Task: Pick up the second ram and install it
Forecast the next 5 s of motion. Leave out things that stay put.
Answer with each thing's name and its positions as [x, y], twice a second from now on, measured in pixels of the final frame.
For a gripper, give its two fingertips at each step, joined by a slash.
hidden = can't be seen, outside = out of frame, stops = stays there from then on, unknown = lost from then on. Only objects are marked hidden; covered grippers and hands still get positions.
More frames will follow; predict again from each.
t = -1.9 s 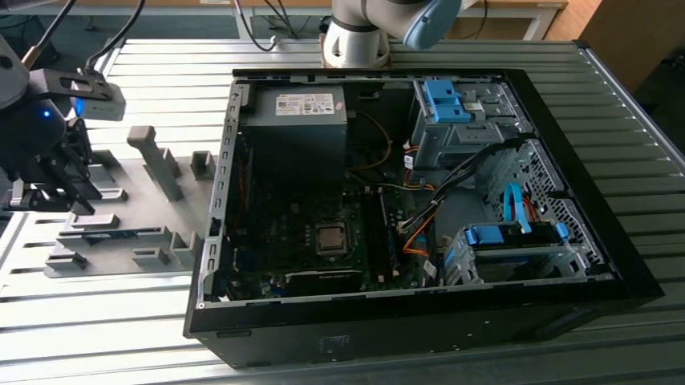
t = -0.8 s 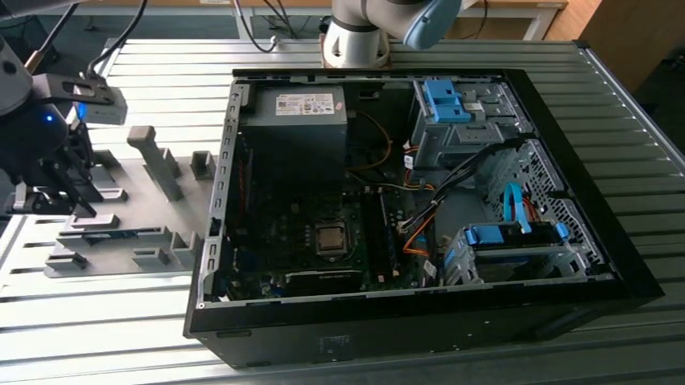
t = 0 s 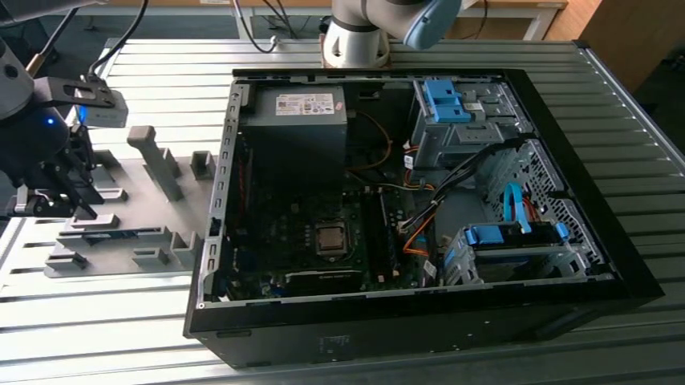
gripper: [98, 210]/[92, 224] [98, 210]/[92, 224] [99, 212]/[93, 226] [99, 215]/[94, 229] [101, 219]/[96, 233] [104, 222]/[99, 236] [106, 224]/[101, 238] [108, 226]/[104, 239] stops

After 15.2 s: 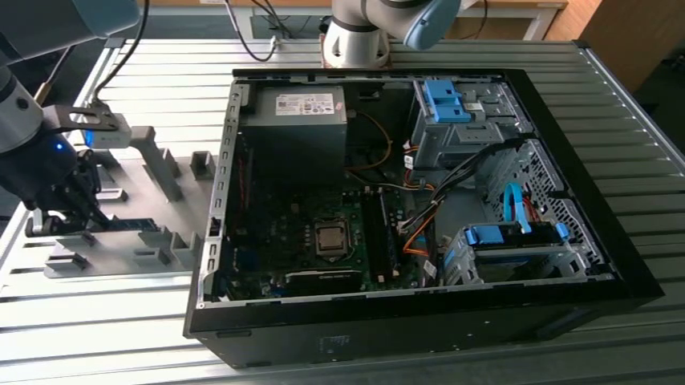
green RAM stick: [104, 226] [103, 225] [102, 224] [100, 223] [99, 222] [98, 220] [96, 219] [95, 218] [93, 216] stops
gripper: [104, 232]/[103, 235] [103, 232]/[102, 234] [102, 231]/[101, 233] [101, 230]/[100, 233] [100, 229]/[99, 232] [99, 228]/[98, 230] [97, 226]/[96, 229] [96, 225]/[95, 227] [94, 223]/[93, 226] stops

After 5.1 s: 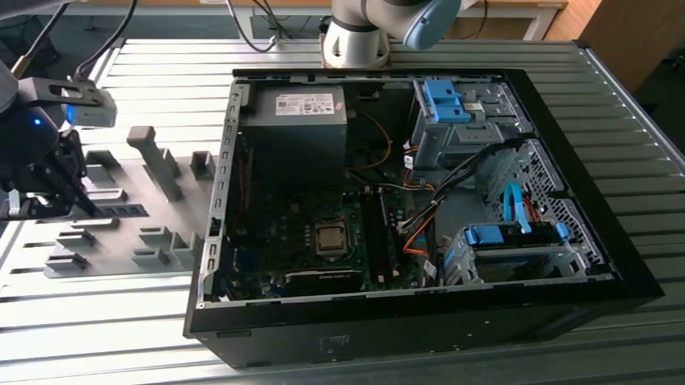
green RAM stick: [90, 213] [89, 211] [87, 209] [86, 207] [84, 206] [83, 204] [81, 202] [79, 199] [77, 198] [75, 196] [73, 194]
gripper: [90, 220]/[89, 223] [89, 218]/[88, 221] [87, 217]/[86, 220] [86, 215]/[85, 218] [84, 214]/[83, 217] [82, 212]/[81, 215] [80, 210]/[79, 213] [78, 208]/[77, 211] [76, 206]/[75, 209] [74, 205]/[73, 208] [72, 203]/[71, 206]

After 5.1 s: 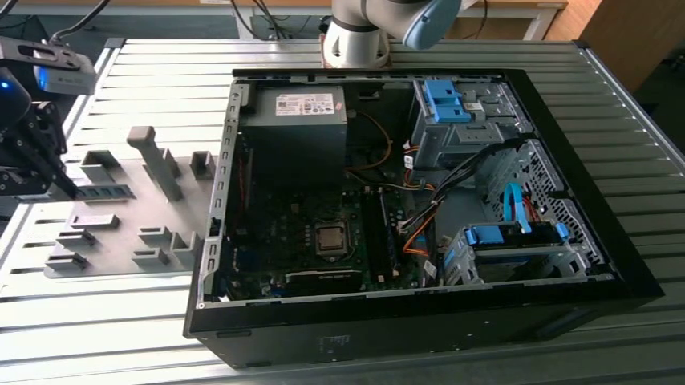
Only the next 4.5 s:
green RAM stick: [73, 194] [70, 189] [67, 186] [64, 182] [62, 178] [59, 175] [57, 172] [54, 169] [51, 167] [48, 163]
gripper: [72, 202]/[70, 205] [68, 199]/[67, 202] [64, 195]/[63, 198] [60, 192]/[59, 195] [57, 188]/[55, 191] [54, 186]/[53, 189] [51, 183]/[50, 186] [49, 181]/[47, 184] [46, 177]/[44, 181] [42, 174]/[40, 177]

